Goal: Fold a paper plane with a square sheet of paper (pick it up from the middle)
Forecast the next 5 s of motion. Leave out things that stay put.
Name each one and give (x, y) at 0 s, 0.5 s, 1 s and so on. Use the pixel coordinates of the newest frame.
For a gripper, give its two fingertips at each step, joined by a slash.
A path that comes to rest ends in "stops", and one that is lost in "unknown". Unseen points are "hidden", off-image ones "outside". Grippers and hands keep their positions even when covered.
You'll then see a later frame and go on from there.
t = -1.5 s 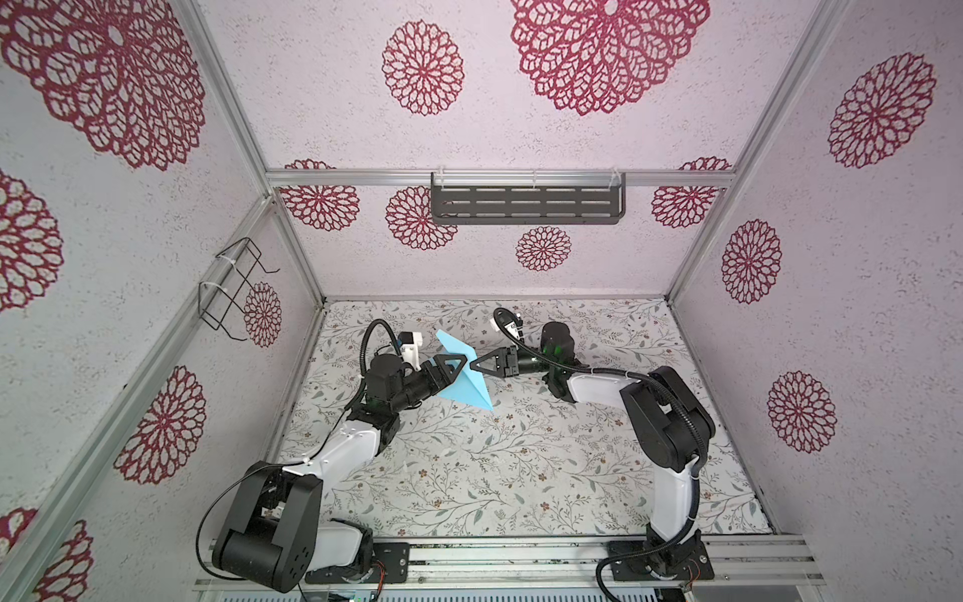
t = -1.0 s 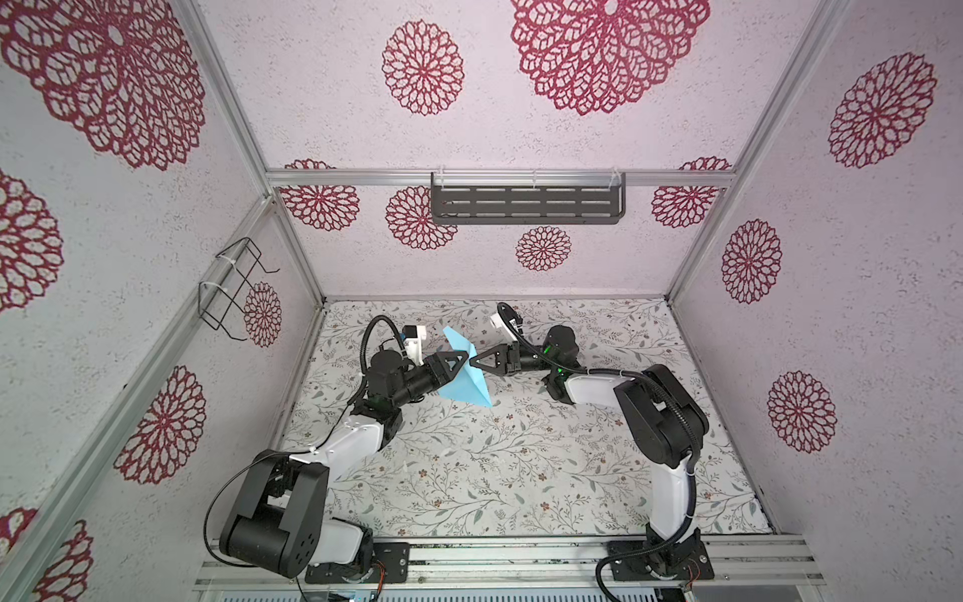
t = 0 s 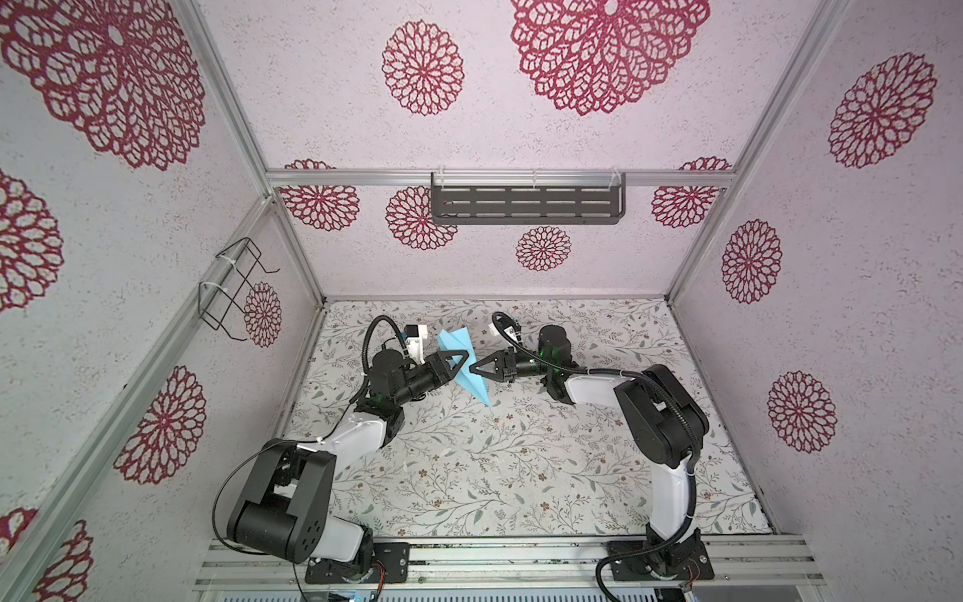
light blue paper: (463, 363) (460, 368) (456, 373) (399, 381) (418, 392) hidden (453, 409) (449, 407) (444, 405) (438, 402) (436, 399)
robot's left gripper: (463, 357)/(467, 354) (463, 358)/(466, 357) (454, 361)/(455, 361) (409, 360)/(410, 360) (422, 386)/(424, 387) (436, 394)/(443, 398) (476, 404)/(495, 407) (430, 402)/(457, 401) (415, 415)/(434, 414) stops
robot's right gripper: (470, 368)/(470, 369) (471, 367)/(471, 368) (495, 351)/(503, 353) (550, 341)/(584, 339) (567, 346)/(602, 347) (561, 354)/(593, 358) (559, 353)/(589, 359) (551, 358)/(580, 366) (544, 363)/(571, 370) stops

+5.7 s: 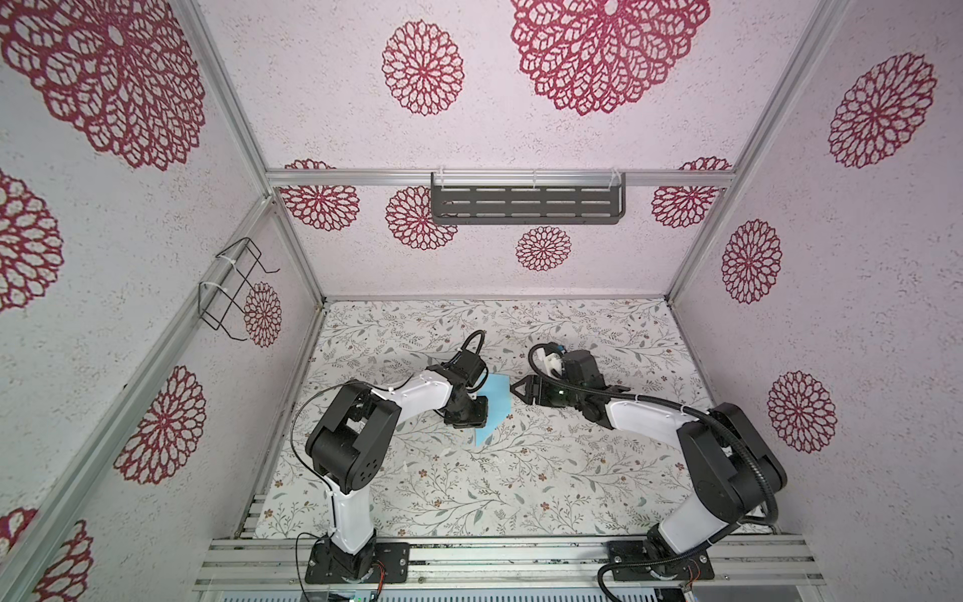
light blue paper: (491, 406) (489, 405) (488, 403) (487, 402) (486, 401) (487, 400) (489, 399) (489, 399) (491, 394) (494, 388) (498, 384)
robot's left gripper: (473, 424)/(484, 424) (472, 422)/(481, 422) (469, 420)/(477, 420) (469, 420)/(476, 420) (467, 404)/(477, 402) (474, 412)/(476, 412) (473, 413)/(474, 413) (473, 413)/(474, 413) (475, 411)/(477, 410) (473, 401)/(489, 401) (489, 403)/(505, 410)
robot's right gripper: (511, 389)/(528, 392) (493, 400)/(497, 401) (493, 406)/(497, 407) (486, 411)/(490, 412) (487, 412)/(490, 414) (487, 411)/(490, 413) (498, 399)/(506, 404) (497, 403)/(504, 409) (491, 408)/(494, 410) (496, 404)/(497, 405) (499, 399)/(500, 400)

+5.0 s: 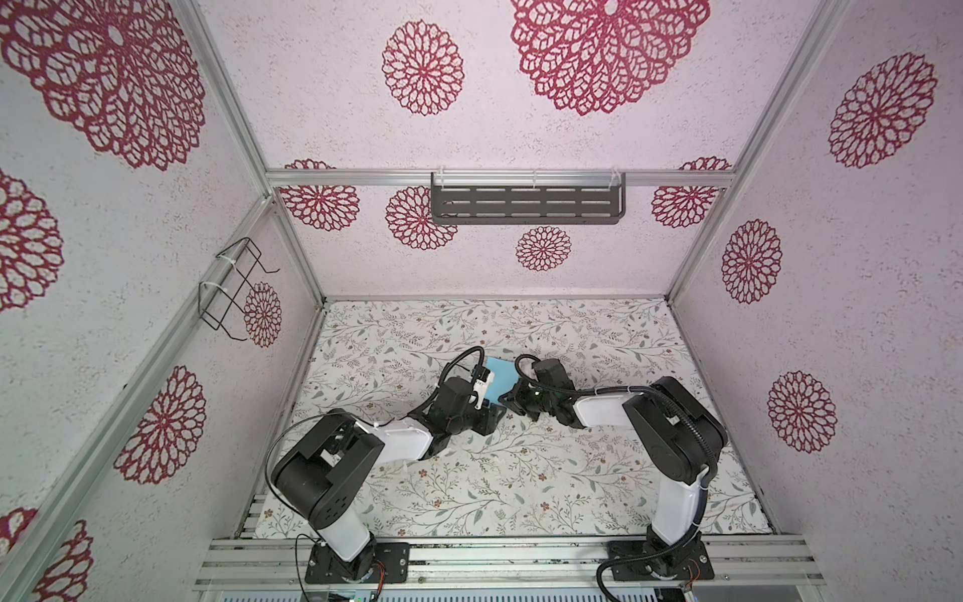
light blue paper: (498, 384) (503, 385) (503, 385) (503, 385) (508, 387) stops
robot's right gripper: (499, 399)/(500, 400) (498, 400)/(499, 401) (496, 395)/(500, 400) (501, 393)/(503, 395) (505, 385)/(510, 392) (529, 374)/(541, 386) (540, 379)/(555, 390) (539, 379)/(554, 388) (534, 381)/(547, 389) (514, 397)/(518, 399) (505, 399)/(508, 400)

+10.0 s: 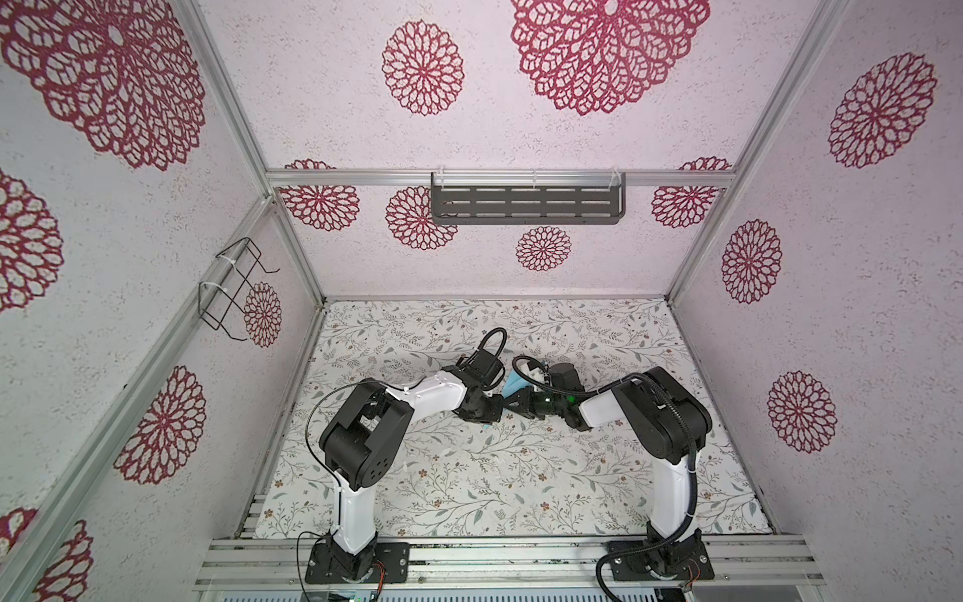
robot's right gripper: (501, 404)/(504, 405) (501, 404)/(504, 405) (501, 404)/(504, 405) (501, 403)/(504, 405) (502, 403)/(504, 405) (507, 399)/(510, 401) (514, 389)/(517, 391) (516, 390)/(518, 391) (537, 375)/(537, 375) (529, 370)/(529, 370) (511, 401)/(511, 401)

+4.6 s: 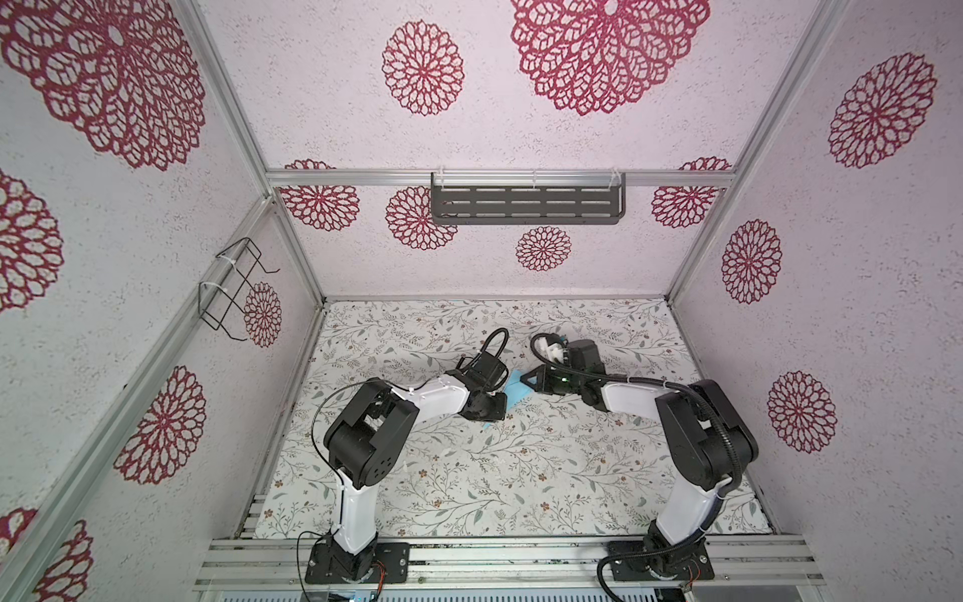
robot's right gripper: (521, 379)/(522, 379) (512, 400)/(513, 400) (526, 390)/(527, 390) (538, 383)/(538, 383) (548, 367)/(550, 367) (522, 397)/(523, 397) (534, 385)/(537, 385) (513, 398)/(517, 397) stops

